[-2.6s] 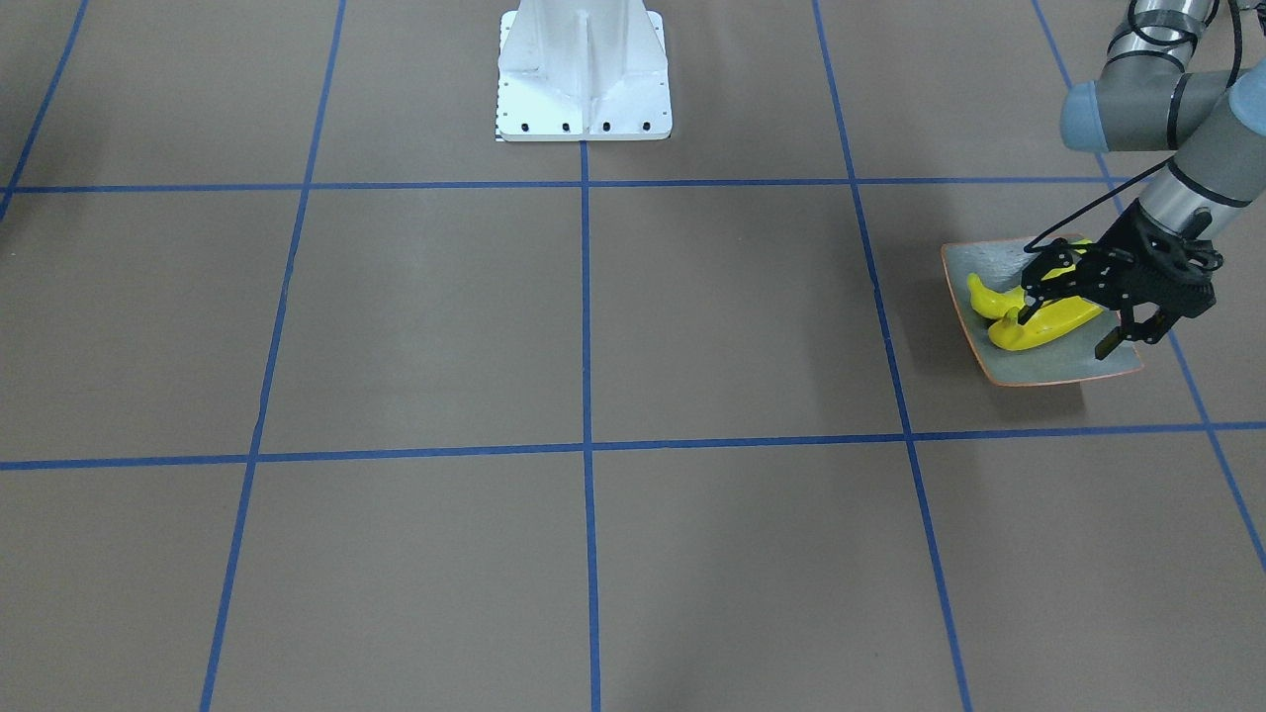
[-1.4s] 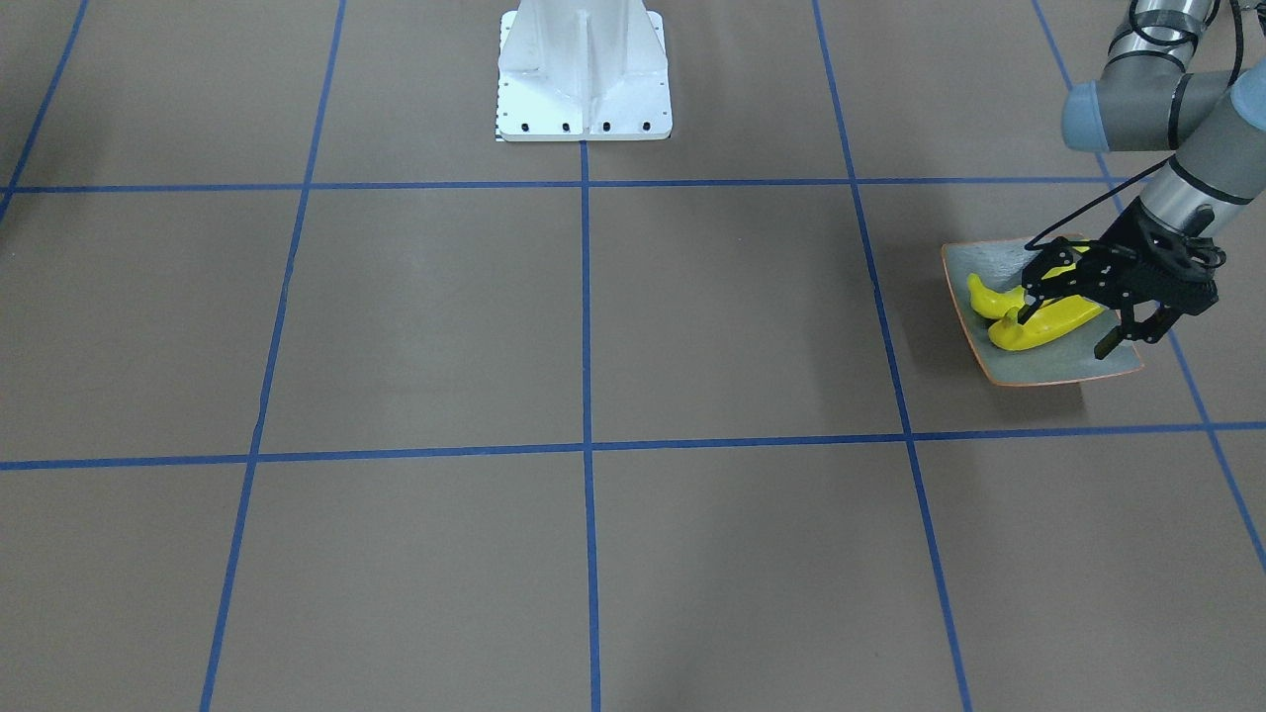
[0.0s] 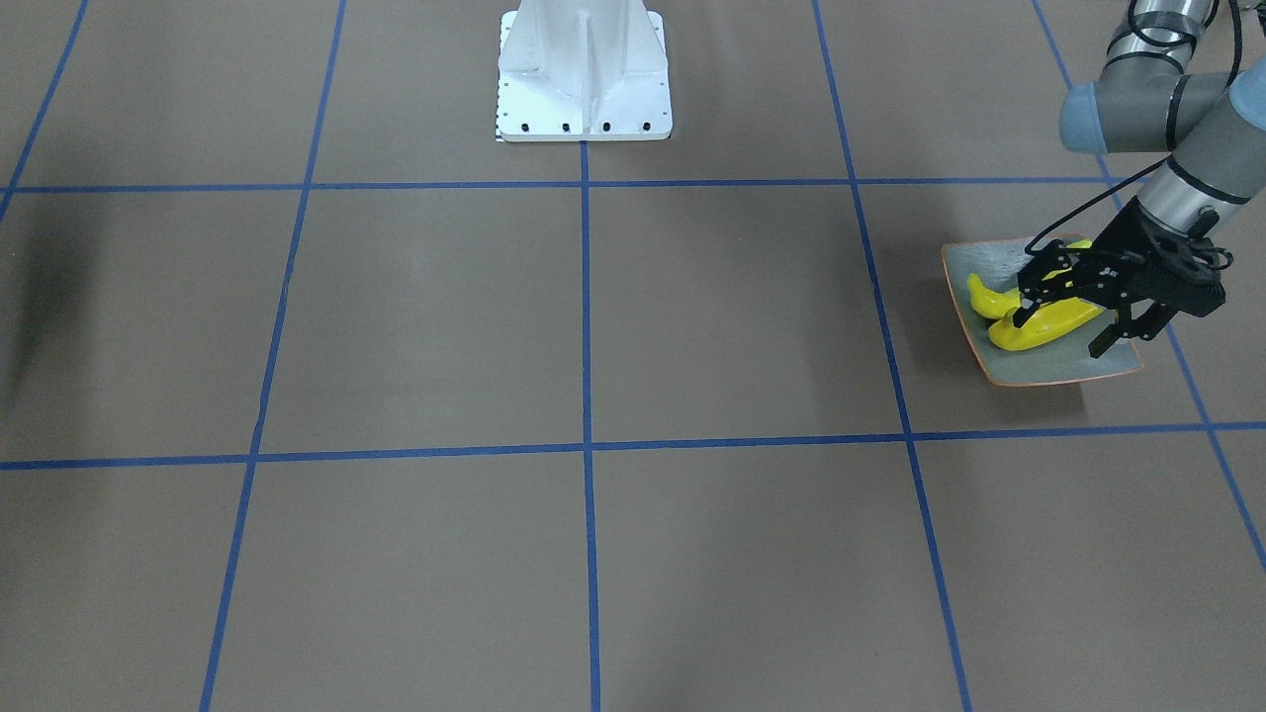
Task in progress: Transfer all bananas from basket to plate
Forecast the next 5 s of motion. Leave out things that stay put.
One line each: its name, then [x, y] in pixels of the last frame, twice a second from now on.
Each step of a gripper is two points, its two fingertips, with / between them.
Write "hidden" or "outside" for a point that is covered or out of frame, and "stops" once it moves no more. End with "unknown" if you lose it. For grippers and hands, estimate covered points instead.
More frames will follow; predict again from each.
yellow banana: hidden hidden [439, 390] [496, 379] [605, 360] [666, 341] [695, 324] [711, 316] [720, 312] [729, 319] [812, 311]
robot's left gripper: [1090, 352]/[1019, 324] [1061, 361]/[992, 340] [993, 367]/[937, 360] [883, 359]/[830, 362] [811, 343]/[755, 345] [768, 325]/[710, 324] [758, 320]/[699, 317] [753, 319]/[695, 316] [730, 324]/[702, 322] [732, 324]/[705, 323] [787, 333]/[762, 331]
robot's right gripper: outside [75, 402]/[25, 420] [354, 354]/[310, 374] [540, 331]/[497, 351] [645, 313]/[600, 330] [698, 281]/[657, 299] [713, 264]/[674, 283] [725, 254]/[686, 274] [730, 251]/[692, 272] [746, 228]/[683, 264] [699, 235]/[620, 281]

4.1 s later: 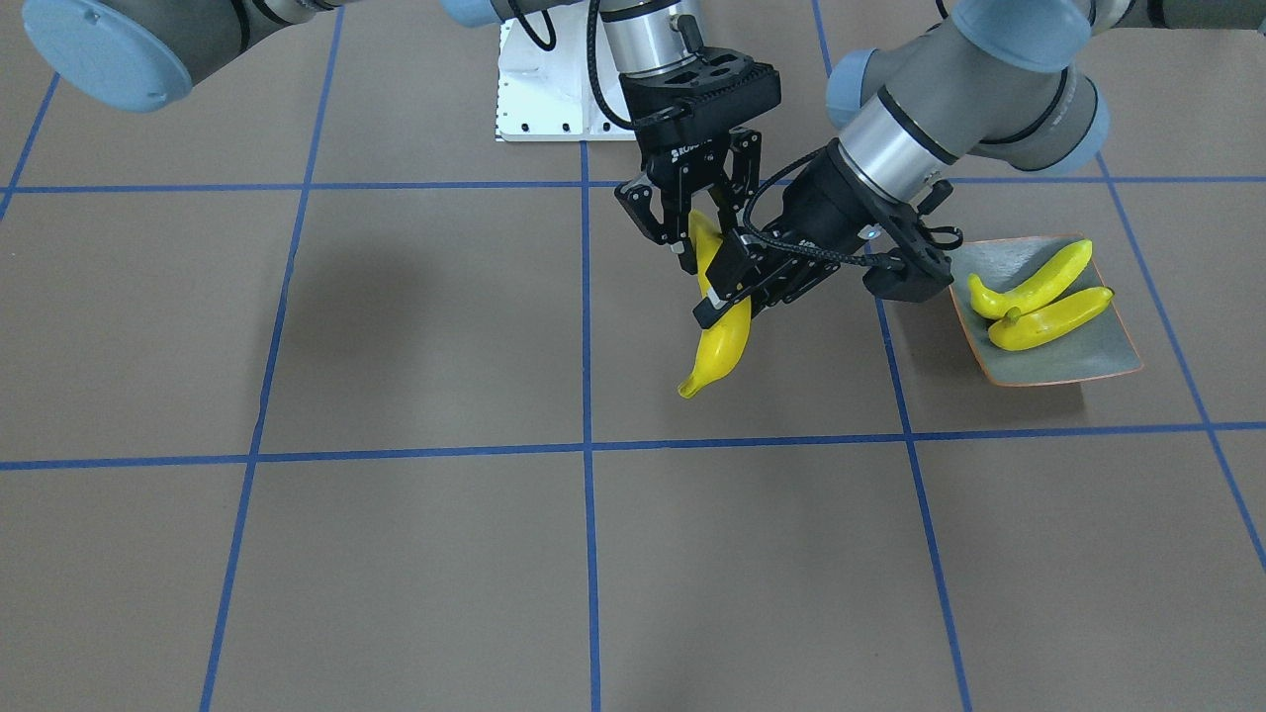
yellow banana: [722, 311] [731, 321] [842, 307] [964, 290] [1061, 284] [1100, 289] [1094, 289] [1081, 300] [1064, 320] stops
robot's left gripper: [729, 323]/[702, 322] [737, 326]/[710, 325] [814, 332]/[789, 329] [962, 301]/[937, 296] [1069, 280]/[1040, 270] [1128, 292]/[1092, 280] [1135, 293]/[1099, 280] [1098, 288]/[1063, 274] [1117, 290]/[1051, 264] [1120, 287]/[1045, 257] [1124, 280]/[1051, 253]
robot's right gripper: [733, 250]/[694, 271] [748, 216]/[676, 259] [666, 255]/[584, 301] [519, 331]/[429, 372] [413, 355]/[320, 398] [395, 357]/[300, 401] [394, 357]/[299, 401] [393, 358]/[298, 402] [393, 358]/[298, 402] [376, 360]/[278, 405] [213, 377]/[105, 427]

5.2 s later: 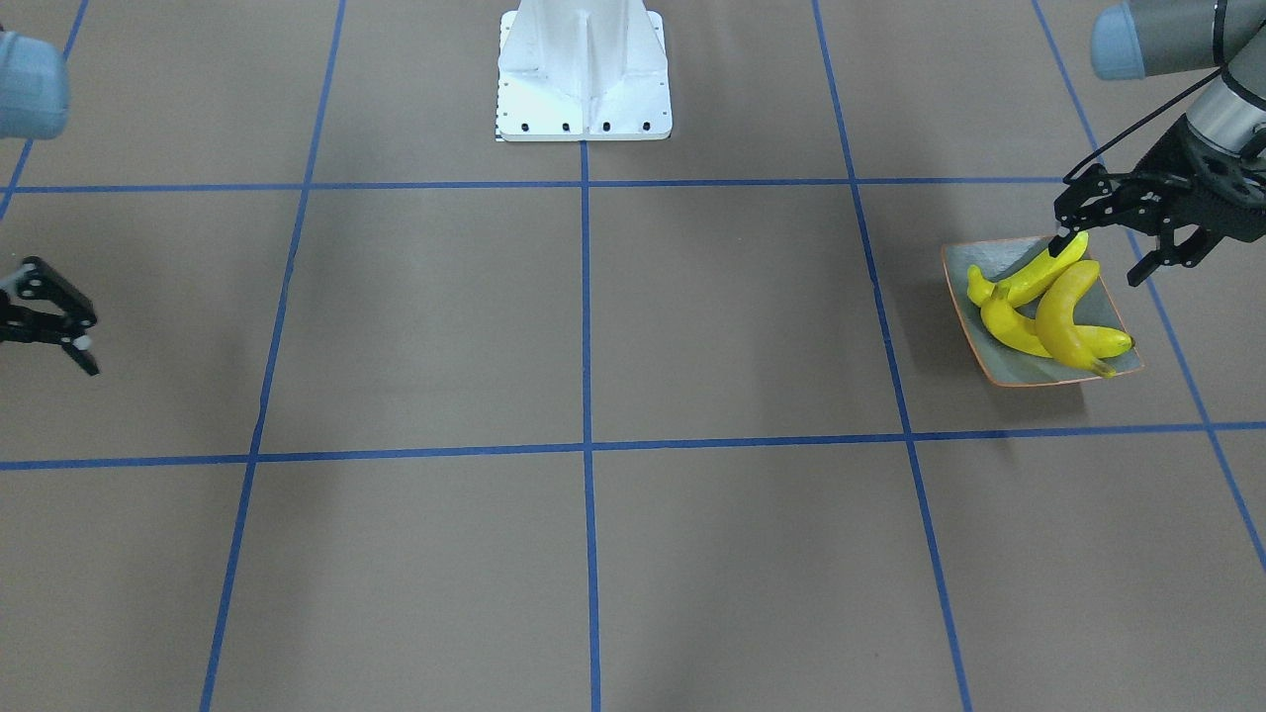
robot's right gripper: [101, 373]/outside outside outside outside outside outside outside outside outside outside outside

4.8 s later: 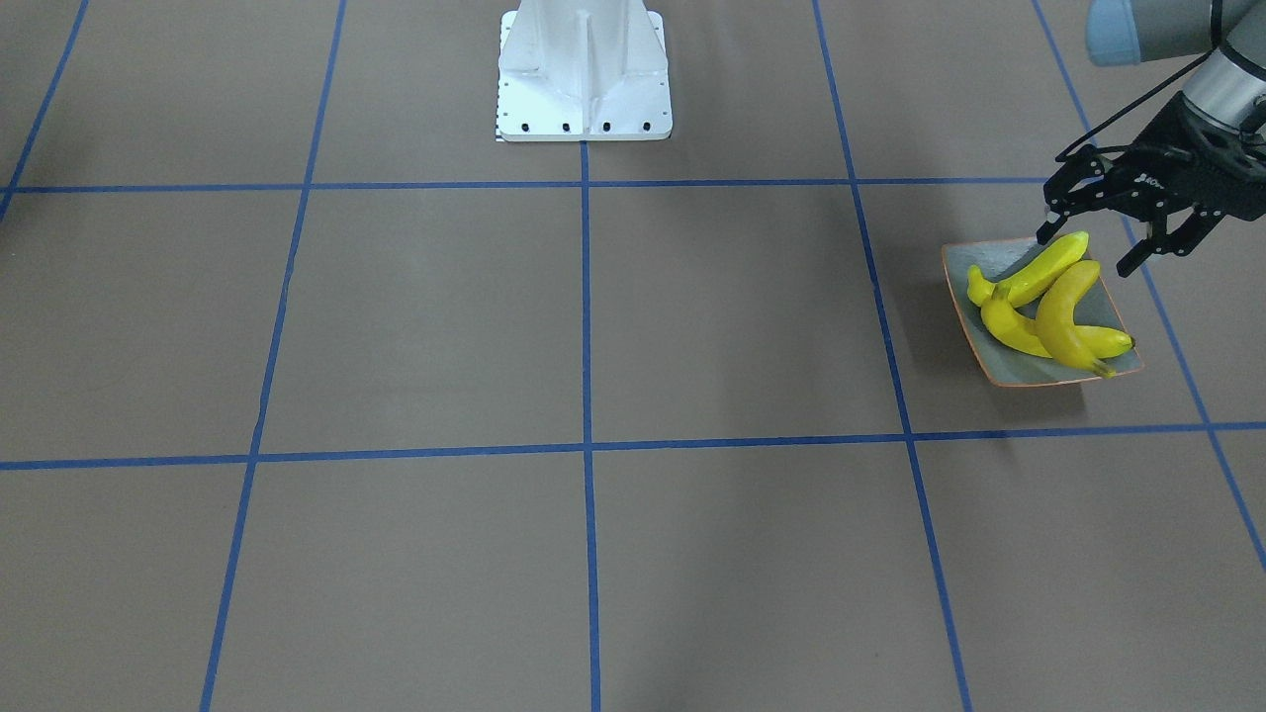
yellow banana: hidden hidden hidden hidden [599, 380] [662, 355] [719, 326] [754, 302] [779, 287] [784, 291] [789, 295]
robot's left gripper: [1117, 272]/[1042, 242] [1110, 274]/[1035, 245] [1106, 280]/[1030, 251] [1092, 287]/[1016, 258] [1024, 309]/[951, 281] [862, 319]/[792, 298] [830, 312]/[761, 295] [817, 306]/[748, 288] [814, 304]/[745, 285] [803, 304]/[738, 284] [775, 305]/[743, 295]
robot's right gripper: outside outside [53, 425]/[12, 431] [406, 403]/[370, 411] [591, 336]/[555, 349] [677, 310]/[639, 326] [727, 275]/[689, 294] [754, 252]/[716, 273] [775, 236]/[735, 259] [780, 234]/[741, 257] [784, 230]/[733, 259]

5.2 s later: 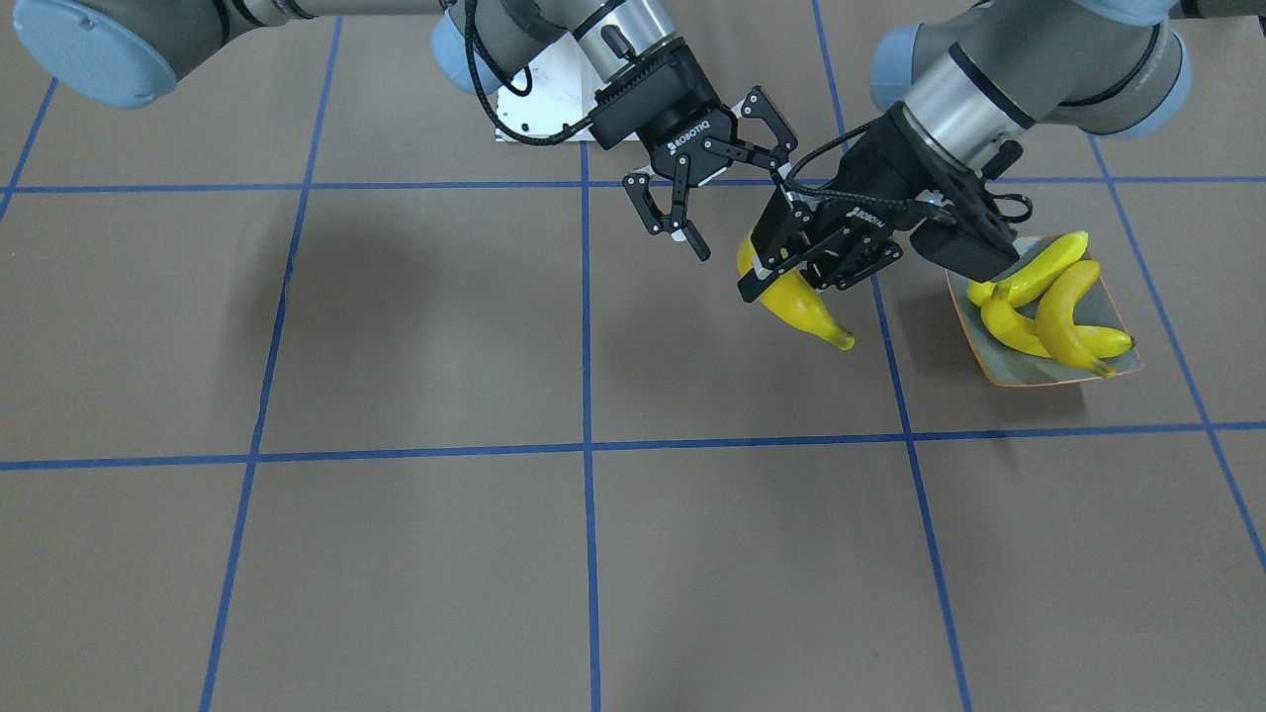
yellow banana: [791, 297] [882, 291] [974, 285] [1031, 280] [1053, 277] [1048, 291] [1039, 304] stops
robot's left gripper: [777, 306]/[745, 296] [841, 306]/[811, 299] [965, 301]/[935, 294] [1035, 280]/[1006, 278] [1046, 285]/[1018, 286] [1041, 297]/[1011, 298] [1042, 307]/[1008, 308] [1078, 310]/[1019, 309] [1171, 314]/[1096, 309] outside/[1252, 274] outside
robot's right gripper: [791, 212]/[712, 258] [711, 224]/[625, 261] [564, 285]/[475, 311] [509, 308]/[418, 333] [501, 312]/[411, 337] [497, 314]/[408, 338] [498, 315]/[409, 338] [497, 315]/[407, 339] [428, 333]/[335, 359] [246, 356]/[141, 382] [72, 344]/outside

